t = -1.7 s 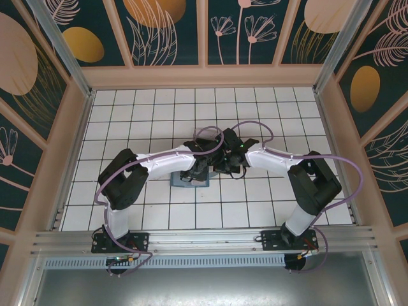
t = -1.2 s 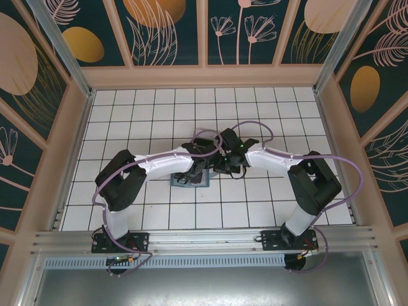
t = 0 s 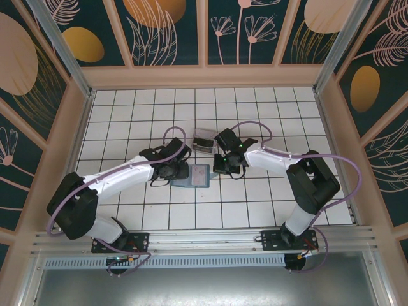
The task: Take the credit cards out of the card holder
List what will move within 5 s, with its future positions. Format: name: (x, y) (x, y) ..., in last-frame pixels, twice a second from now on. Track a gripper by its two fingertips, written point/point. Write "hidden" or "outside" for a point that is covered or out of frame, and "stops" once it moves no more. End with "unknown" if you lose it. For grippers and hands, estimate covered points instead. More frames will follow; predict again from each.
robot's left gripper: (175, 173)/(184, 172) (192, 168)/(198, 167) (192, 172)/(197, 171) (190, 174)/(195, 172) (189, 173)/(195, 172) (188, 172)/(195, 171) (188, 173)/(194, 171) (190, 174)/(195, 172) (192, 175)/(195, 174) stops
robot's right gripper: (218, 171)/(218, 171) (216, 171)/(216, 171) (216, 171)/(216, 171) (216, 171)/(217, 171) (216, 171)/(217, 171) (217, 172)/(217, 172) (217, 172)/(217, 172) (217, 172)/(217, 172) (221, 172)/(221, 172) (220, 167)/(223, 167) (209, 167)/(212, 167)

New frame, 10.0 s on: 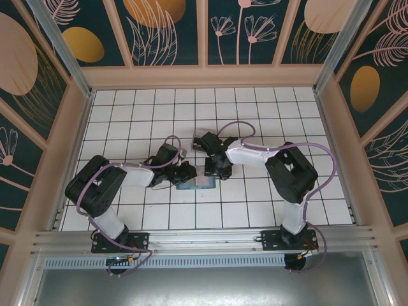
pale pink credit card: (201, 176) (201, 176) (200, 177) (194, 175) (189, 168) (189, 161) hidden hidden hidden hidden hidden
robot's left gripper: (196, 175)/(197, 175) (196, 176)/(197, 175) (193, 176)/(194, 176) (189, 175)/(189, 175) (185, 168)/(185, 168) (187, 147)/(188, 147) (193, 136)/(193, 137) (202, 138)/(202, 138) (205, 134)/(205, 135) stops
robot's right gripper: (210, 174)/(219, 175) (211, 174)/(219, 175) (211, 174)/(218, 175) (211, 174)/(218, 174) (211, 174)/(218, 174) (217, 163)/(223, 164) (234, 156)/(240, 157) (239, 160)/(245, 162) (241, 164)/(247, 166) stops

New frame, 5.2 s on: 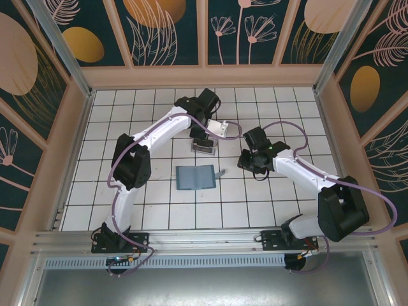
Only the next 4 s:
robot's left gripper: (205, 132)/(205, 133) (204, 138)/(204, 138) (207, 127)/(206, 134) (206, 129)/(205, 137) (207, 129)/(205, 140) (206, 126)/(205, 137) (206, 120)/(205, 134) (178, 114)/(190, 133) (108, 139)/(131, 136)
robot's right gripper: (242, 164)/(248, 166) (243, 164)/(249, 166) (243, 164)/(249, 166) (241, 163)/(248, 166) (241, 163)/(247, 166) (241, 163)/(247, 166) (243, 162)/(251, 164) (257, 144)/(280, 149) (282, 148)/(303, 155)

